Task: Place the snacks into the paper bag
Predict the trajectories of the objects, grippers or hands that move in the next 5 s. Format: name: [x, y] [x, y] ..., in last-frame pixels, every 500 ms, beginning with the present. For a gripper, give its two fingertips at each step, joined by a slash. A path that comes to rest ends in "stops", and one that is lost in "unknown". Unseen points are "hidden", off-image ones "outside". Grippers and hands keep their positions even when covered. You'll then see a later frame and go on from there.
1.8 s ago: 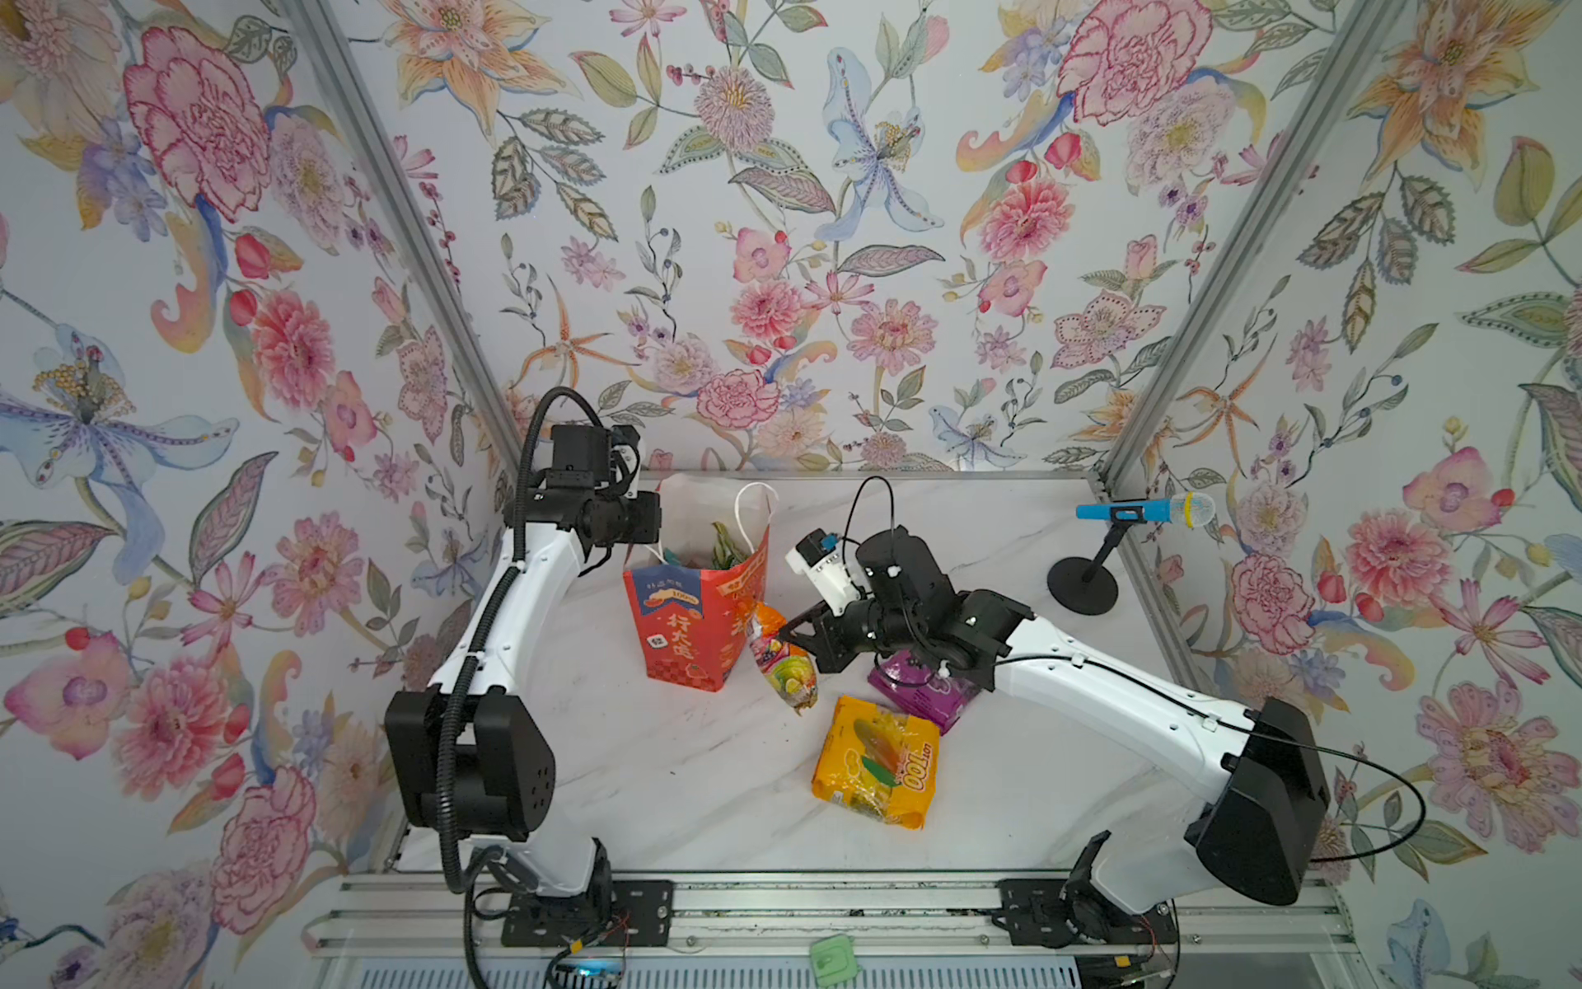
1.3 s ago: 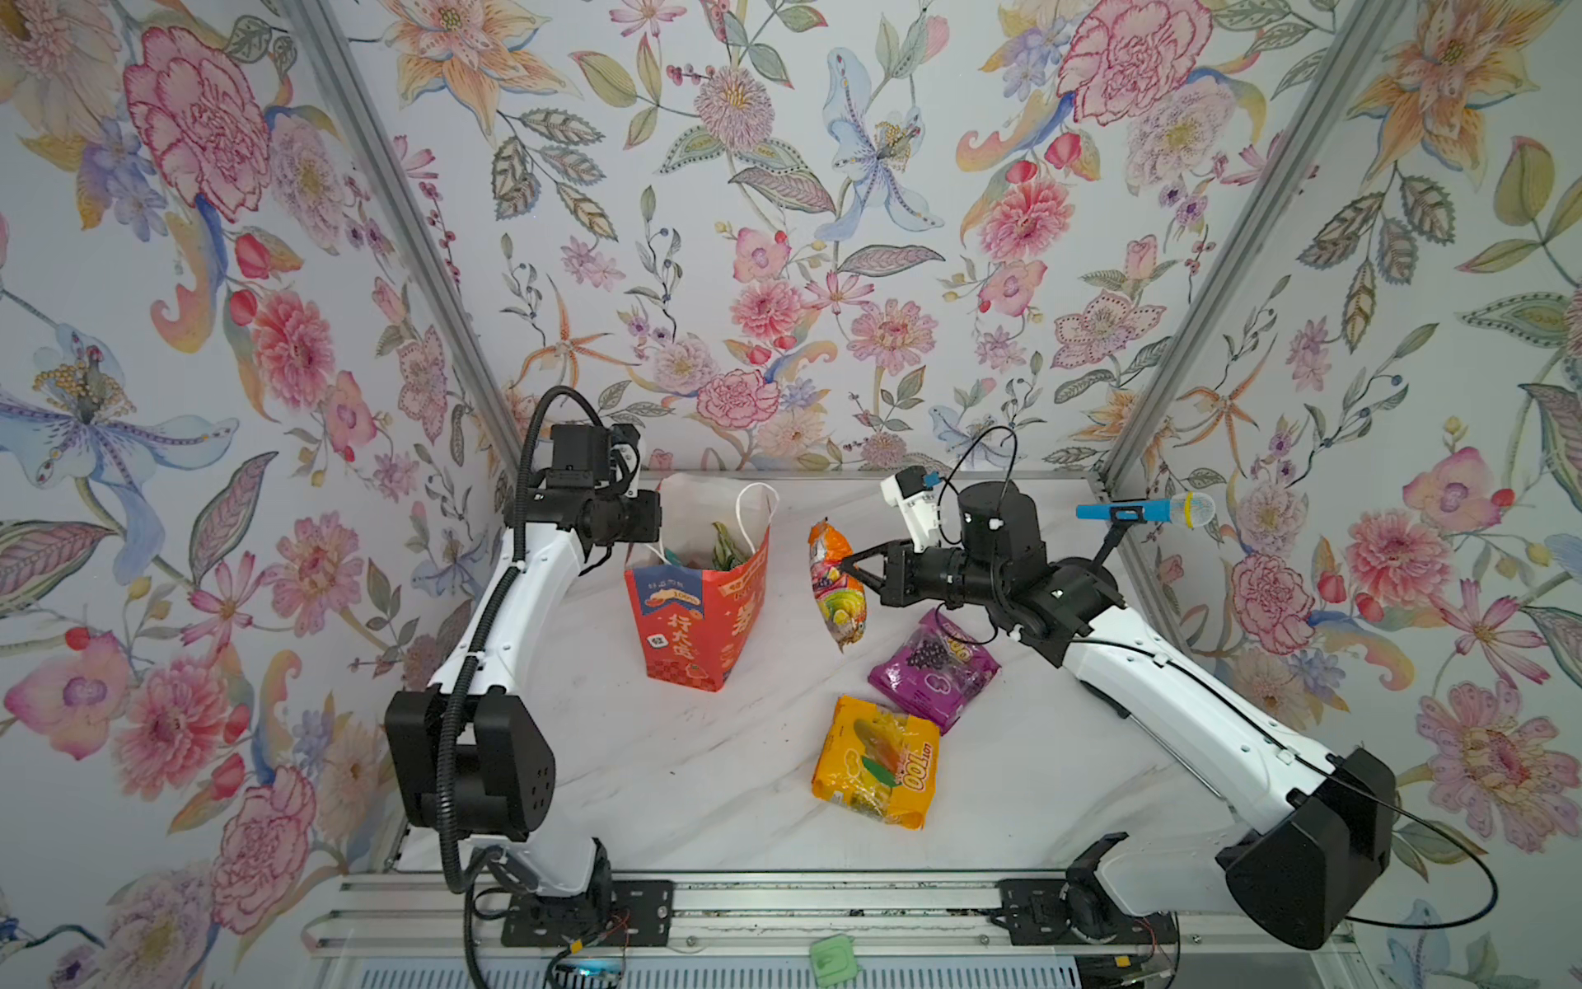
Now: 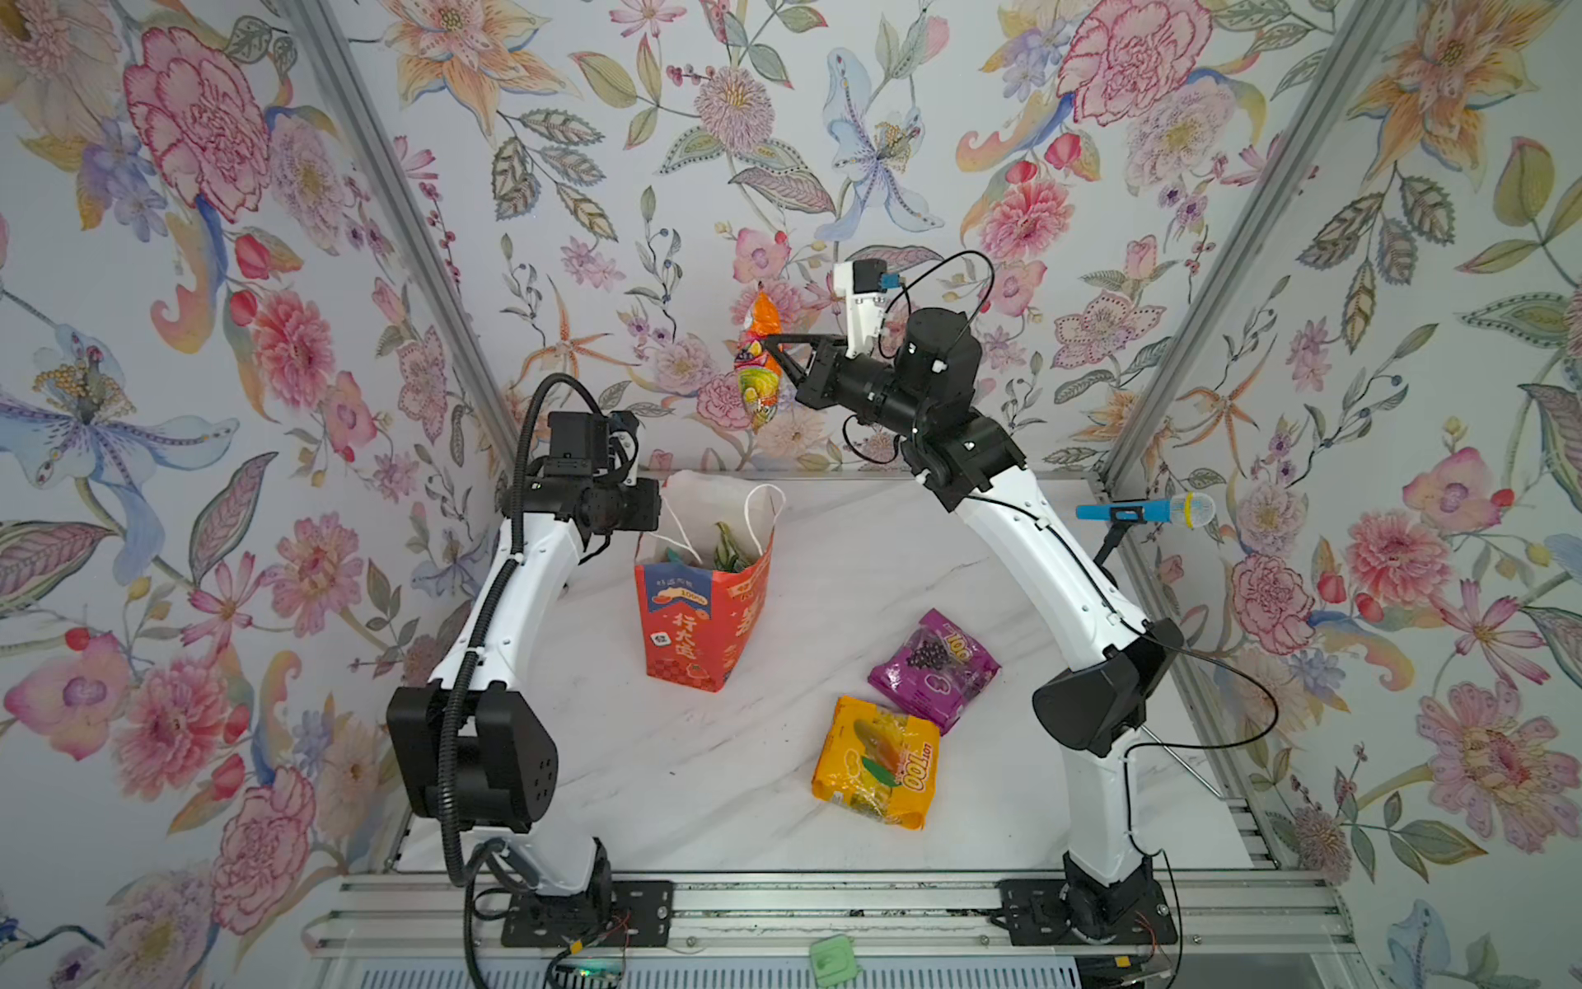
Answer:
orange snack packet: [759, 361] [701, 458] [702, 481] [707, 496] [709, 517] [714, 561] stops
robot's right gripper: [767, 340]/[768, 340] [692, 428]/[693, 428] [704, 454]/[705, 454] [708, 473]/[709, 473] [708, 479]/[709, 479] [706, 459]/[722, 460] [738, 452]/[762, 444] [884, 566]/[917, 563] [991, 646]/[1029, 667] [983, 654]/[1017, 677] [971, 654]/[1003, 678]

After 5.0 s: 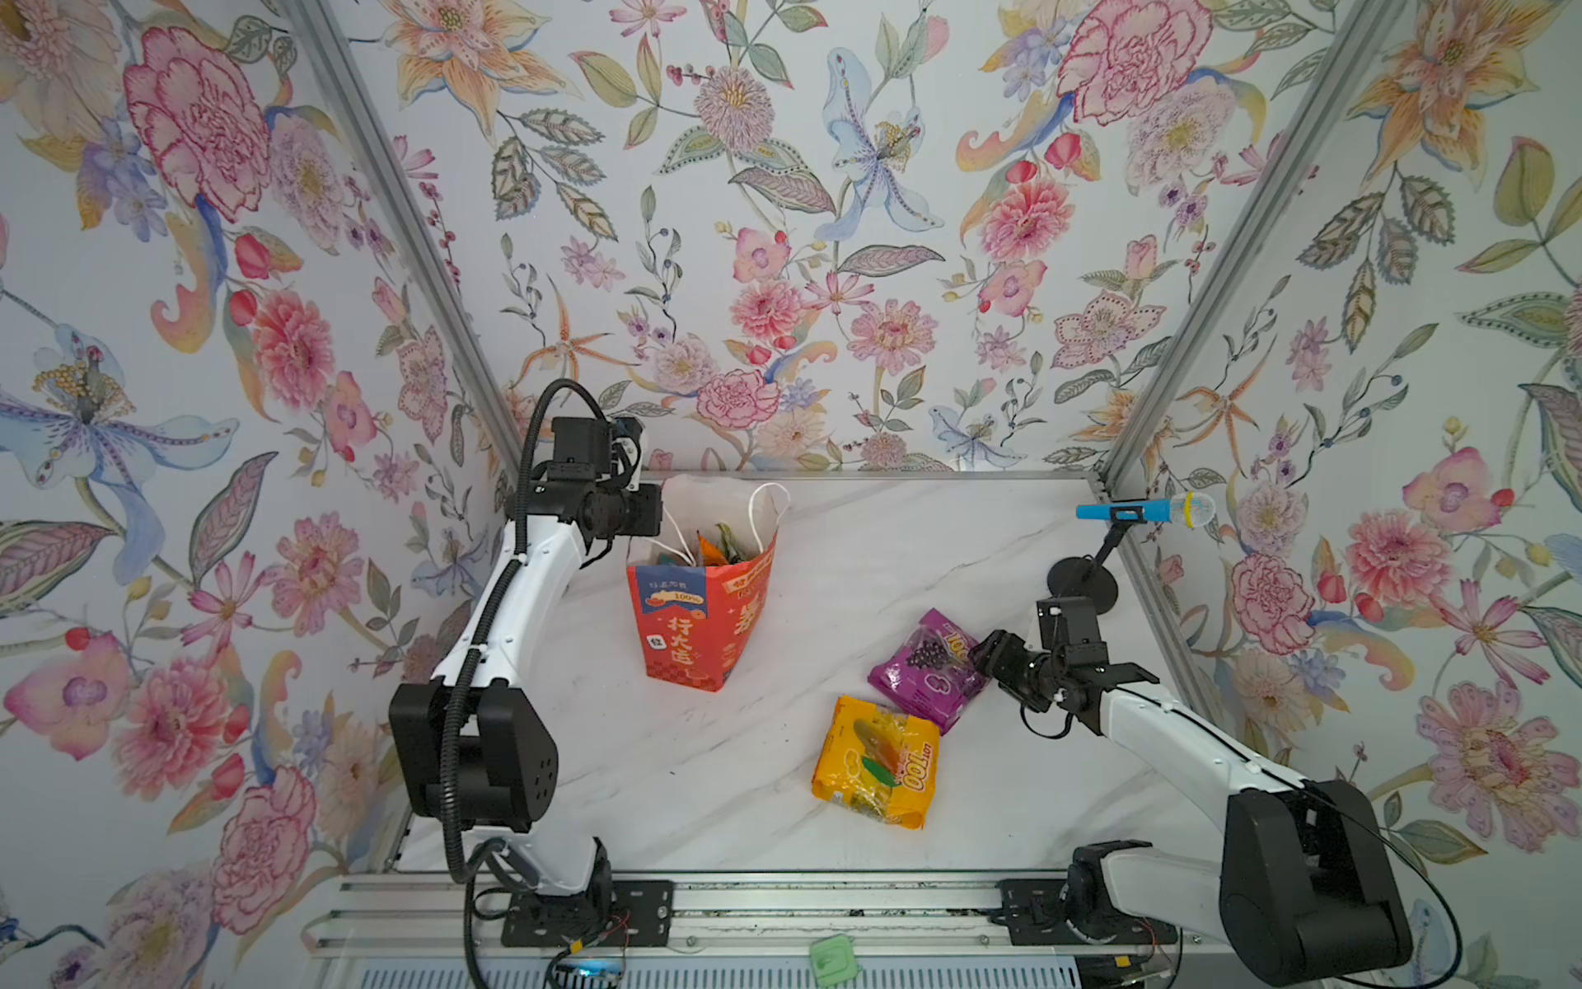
purple grape snack packet: [934, 670] [937, 670] [946, 633] [939, 526] [893, 460] [842, 424] [787, 421] [732, 418] [728, 465] [718, 455] [710, 470]
robot's right gripper: [970, 655]/[1001, 677] [978, 664]/[983, 668] [984, 615]/[985, 615] [949, 487]/[950, 487] [896, 414]/[897, 414] [848, 377]/[849, 377] [781, 339]/[783, 338] [733, 371]/[734, 370] [725, 427]/[726, 426] [717, 419]/[718, 418] [702, 433]/[703, 432]

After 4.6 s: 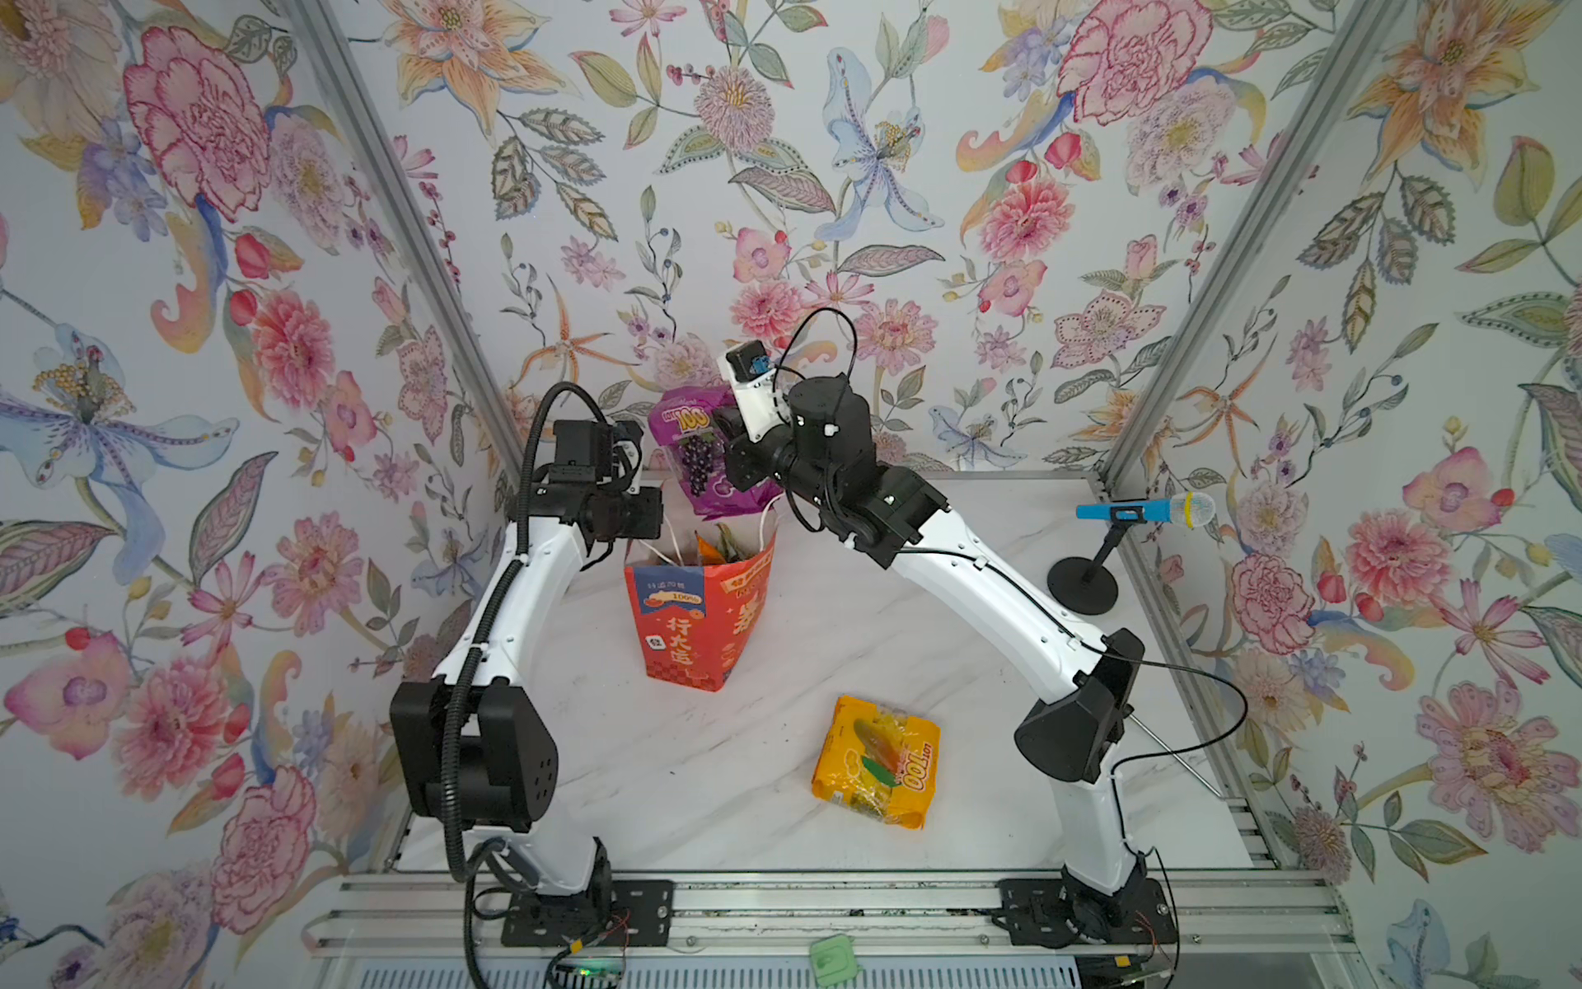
purple grape snack packet: [717, 452] [709, 472] [704, 480] [734, 522] stops
robot's right gripper: [714, 414]/[715, 413] [701, 436]/[702, 435] [694, 442]/[695, 441] [675, 443]/[711, 423] [734, 392]/[775, 372] [728, 485]/[758, 465] [719, 516]/[748, 495] [709, 480]/[743, 456] [804, 561]/[844, 532] [880, 736]/[920, 721] [915, 744]/[952, 751]

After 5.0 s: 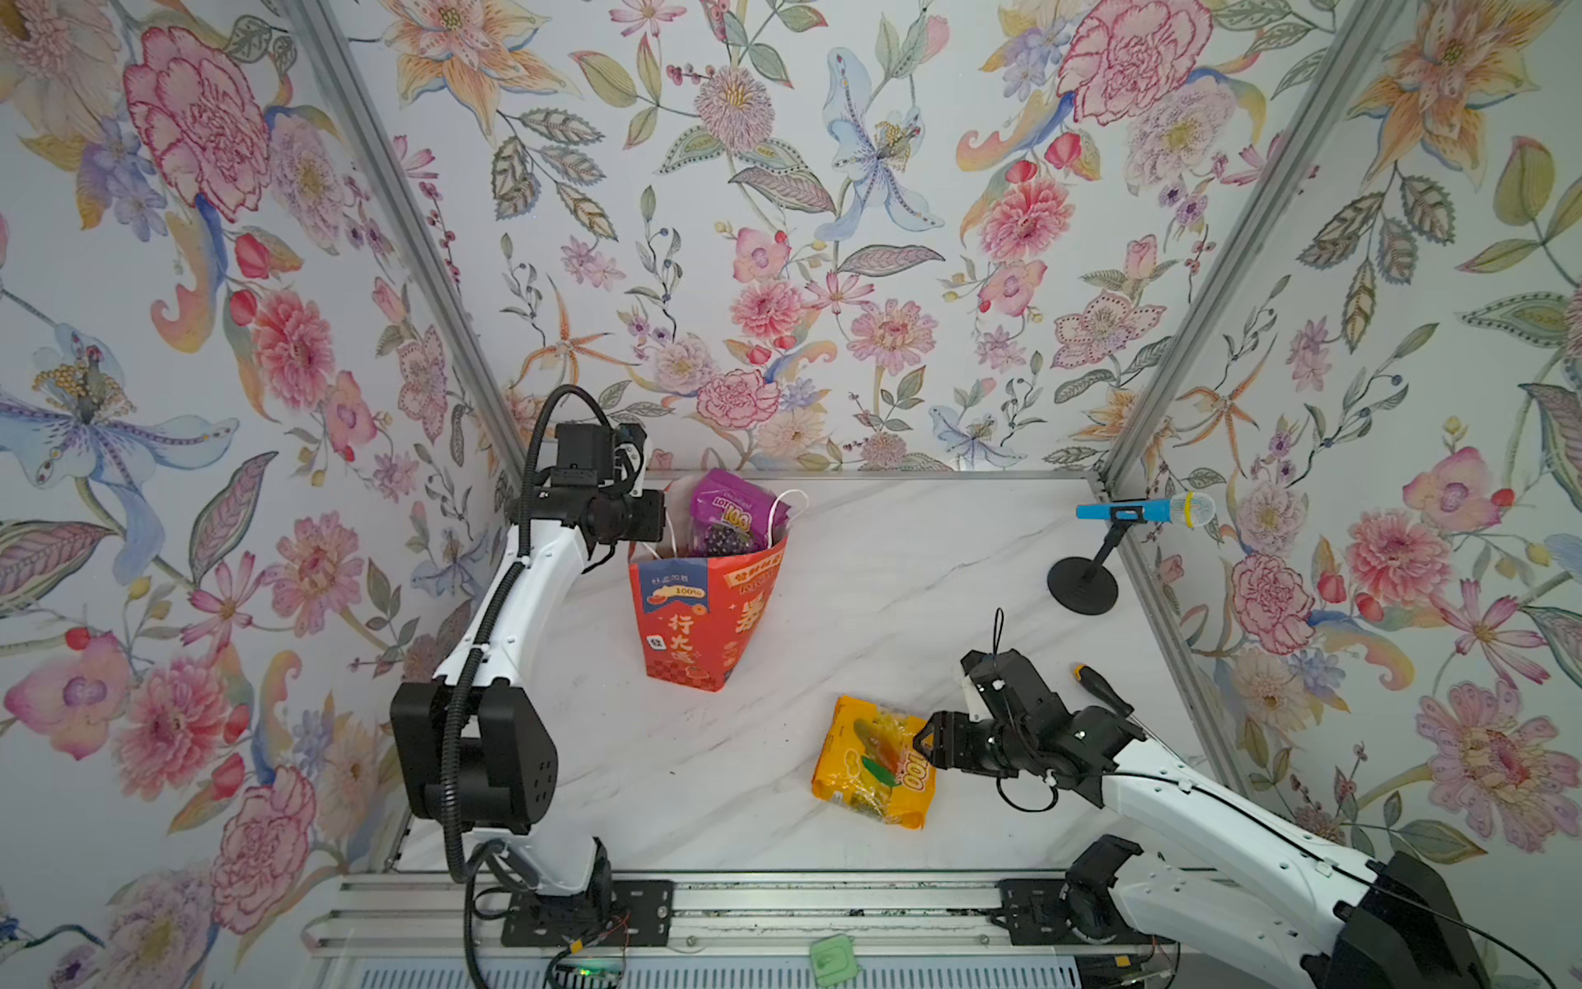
yellow mango snack packet: [878, 762] [882, 743] [883, 684] [857, 643] [855, 546] [840, 455] [779, 418] [737, 440] [726, 458] [712, 477] [714, 489]
robot's right gripper: [915, 744]/[952, 751] [930, 733]/[932, 733] [910, 649]/[911, 649] [878, 618]/[879, 618] [871, 512]/[873, 512] [841, 410]/[842, 410] [785, 361]/[787, 360] [738, 387]/[739, 386] [714, 408]/[716, 407] [687, 439]/[688, 438] [698, 449]/[699, 449]

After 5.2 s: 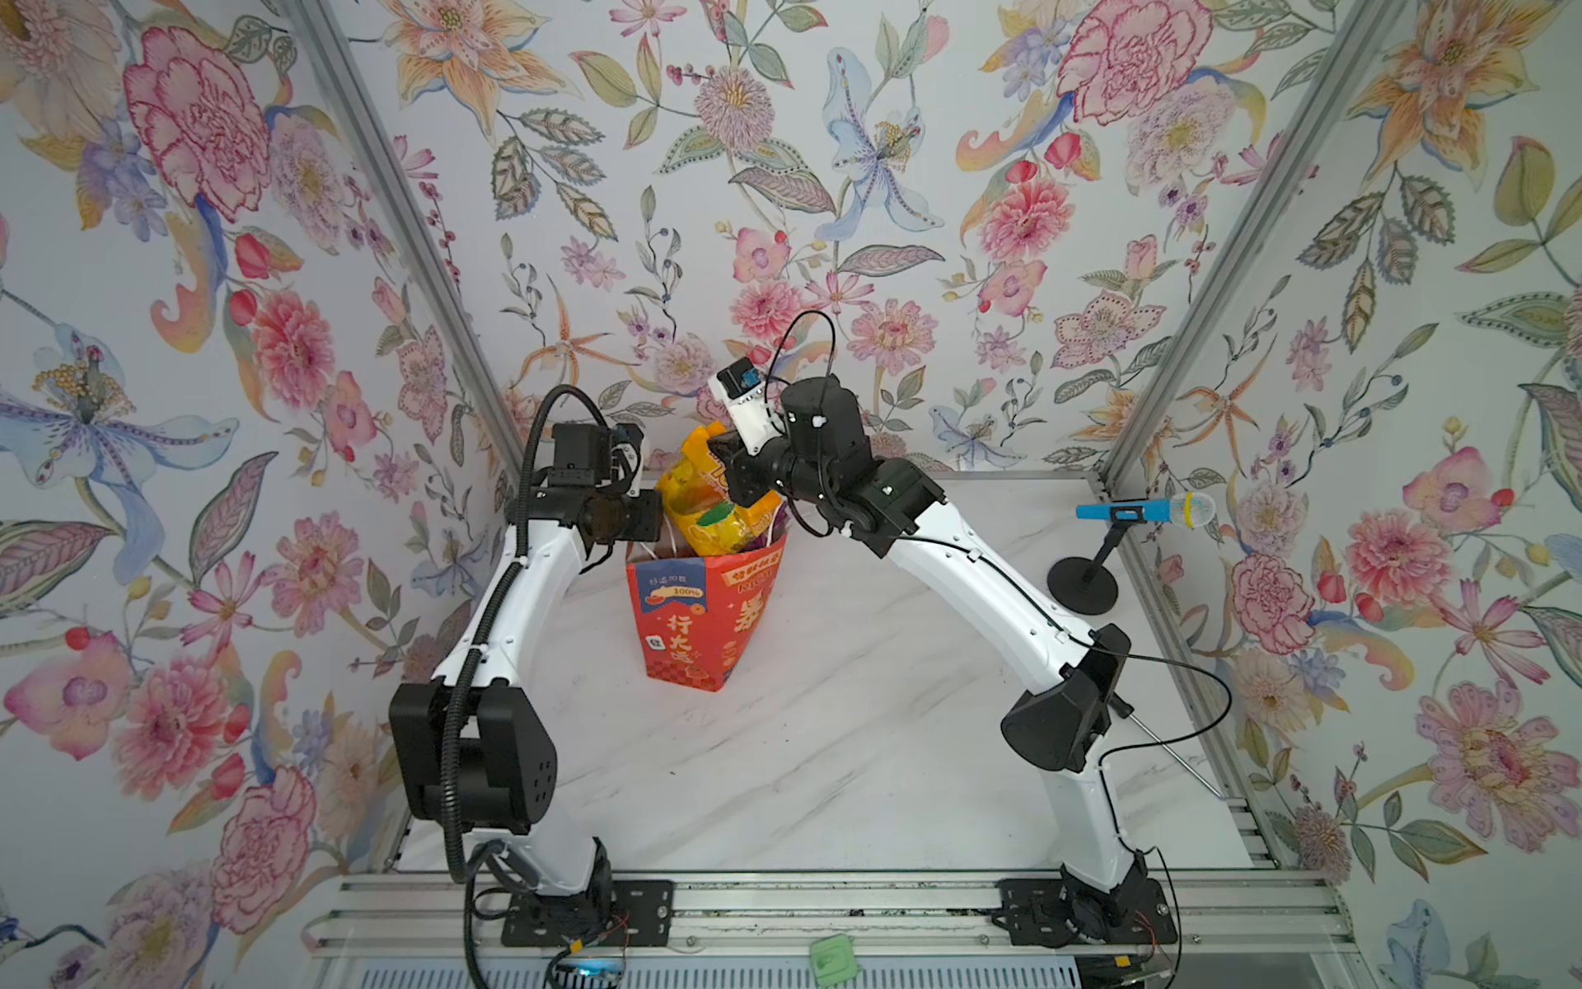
yellow mango snack packet: [719, 492] [714, 502] [702, 529] stops
robot's left gripper: [649, 514]/[657, 514] [649, 513]/[655, 514] [643, 509]/[650, 509] [639, 494]/[646, 494] [635, 488]/[649, 488] [539, 460]/[618, 455] [498, 579]/[574, 556] [498, 608]/[570, 583] [524, 621]/[593, 603] [551, 633]/[618, 622] [548, 620]/[615, 607]
robot's right gripper: [708, 444]/[709, 443] [704, 457]/[705, 456] [686, 495]/[687, 494] [672, 502]/[702, 481] [731, 414]/[792, 384] [932, 480]/[1000, 472] [1024, 591]/[1093, 596] [1005, 607]/[1069, 608] [1008, 602]/[1073, 605] [1017, 585]/[1082, 591] [1022, 612]/[1087, 620]

